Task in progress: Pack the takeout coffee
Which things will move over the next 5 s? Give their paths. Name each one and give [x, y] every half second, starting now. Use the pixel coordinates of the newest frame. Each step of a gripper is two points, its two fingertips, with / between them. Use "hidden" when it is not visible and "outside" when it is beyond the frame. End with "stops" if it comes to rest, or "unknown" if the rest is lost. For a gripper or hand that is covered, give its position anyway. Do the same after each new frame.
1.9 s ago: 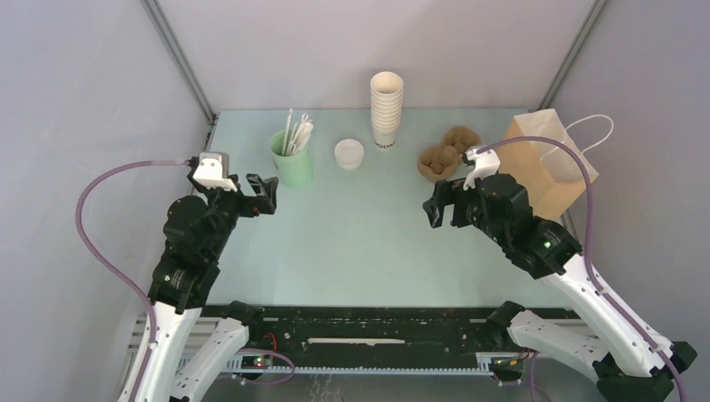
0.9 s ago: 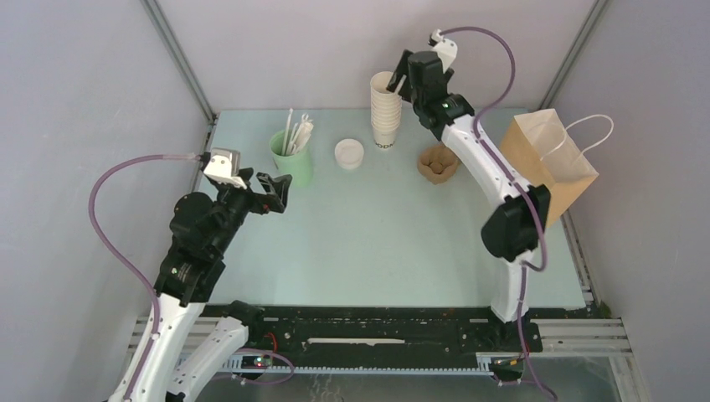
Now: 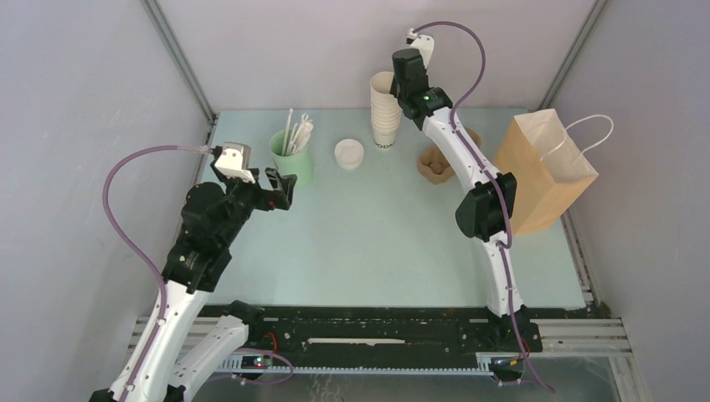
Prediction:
white paper cup: [385, 91] [385, 91] [385, 90] [384, 87] [384, 82] [387, 95] [372, 223] [363, 260] [355, 248] [349, 247] [349, 247]
robot's left gripper: [261, 170]/[295, 175] [261, 170]/[295, 175] [261, 170]/[295, 175] [262, 170]/[296, 176] [262, 170]/[296, 176] [260, 170]/[294, 176] [258, 170]/[292, 176] [264, 171]/[298, 177] [274, 174]/[306, 181] stops
robot's right gripper: [401, 81]/[408, 83] [401, 82]/[405, 82] [403, 82]/[404, 83] [404, 78]/[404, 78] [405, 65]/[405, 65] [418, 40]/[418, 40] [381, 224]/[381, 224] [371, 245]/[371, 245] [369, 229]/[369, 229] [354, 214]/[373, 210] [358, 149]/[372, 151]

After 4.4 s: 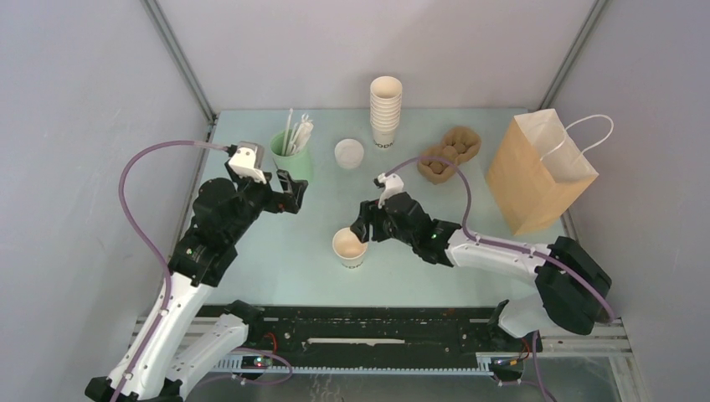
robot's right gripper: [353, 226]/[371, 220] [357, 150]/[373, 152] [358, 144]/[366, 145] [360, 159]/[369, 160] [361, 159]/[365, 159] [359, 159]/[359, 159] [356, 157]/[359, 157] [355, 153]/[358, 153] [355, 156]/[359, 156] stops

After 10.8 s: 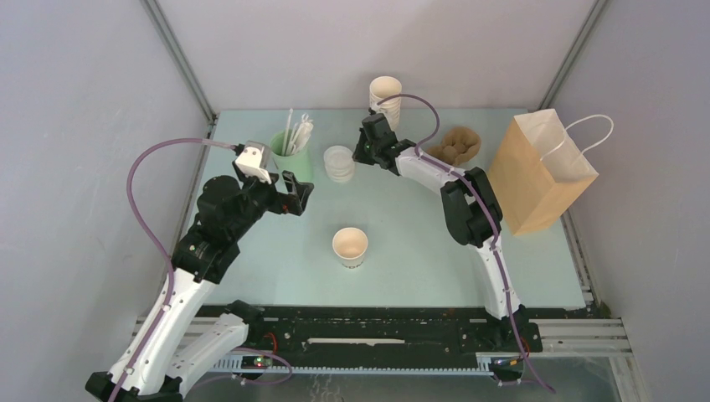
robot's right gripper: [356, 155]/[356, 155] [353, 160]/[361, 161] [324, 155]/[333, 152] [327, 168]/[333, 165] [324, 165]/[329, 163] [325, 167]/[330, 166] [328, 166]/[329, 166] [329, 166]/[329, 166] [329, 160]/[329, 160] [328, 160]/[332, 160] [323, 159]/[328, 157]

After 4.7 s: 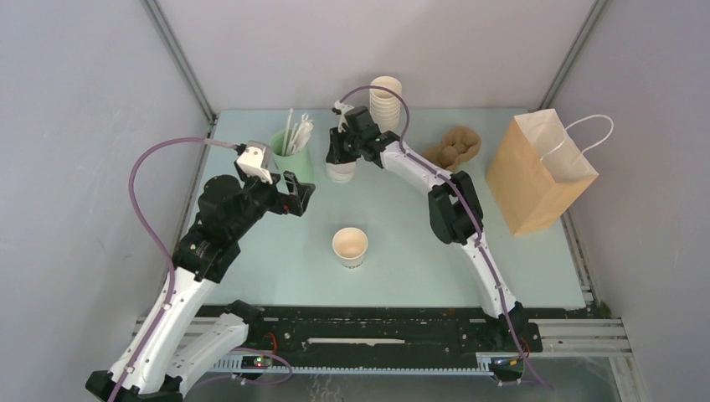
white plastic lid: [341, 161] [340, 162] [340, 160] [343, 148] [348, 138] [367, 177] [357, 192] [355, 193] stops
robot's left gripper: [282, 176]/[313, 185] [282, 176]/[313, 185] [282, 176]/[313, 185] [282, 176]/[313, 185] [283, 177]/[314, 185] [318, 191]/[338, 189] [344, 201]/[352, 193] [343, 193]/[346, 184] [347, 197]/[352, 187] [348, 197]/[353, 188] [344, 201]/[350, 193]
robot's right gripper: [327, 160]/[332, 159] [323, 162]/[329, 160] [327, 165]/[328, 165] [327, 159]/[327, 159] [339, 133]/[339, 133] [369, 175]/[369, 175] [359, 187]/[359, 187] [360, 187]/[360, 187] [360, 187]/[360, 187] [357, 188]/[357, 188] [355, 191]/[355, 191]

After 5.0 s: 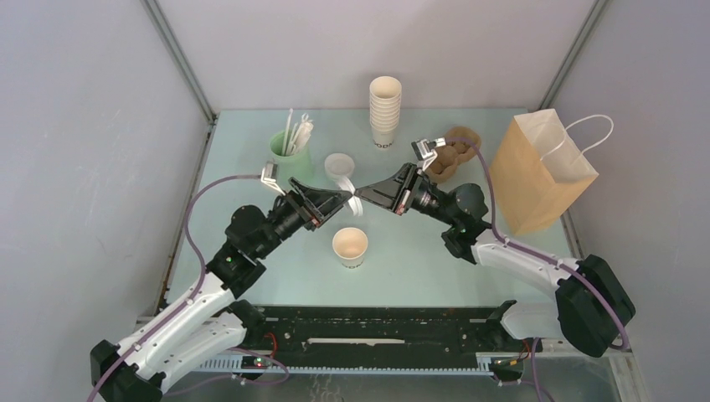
white plastic lid: [351, 197] [341, 206] [342, 224] [344, 241] stops
robot's left gripper: [344, 201]/[350, 193] [327, 211]/[345, 204] [325, 239]/[353, 247] [331, 233]/[358, 245] [335, 235]/[361, 249] [336, 234]/[361, 249] [337, 232]/[363, 247] [336, 230]/[363, 247] [324, 223]/[356, 234] [320, 248]/[341, 241] [325, 241]/[338, 235]
robot's right gripper: [355, 191]/[355, 191] [374, 189]/[379, 187] [389, 212]/[400, 210] [391, 211]/[402, 209] [390, 210]/[401, 208] [390, 210]/[400, 208] [390, 210]/[400, 208] [389, 210]/[400, 208] [382, 217]/[395, 215] [361, 237]/[370, 240] [357, 238]/[365, 243]

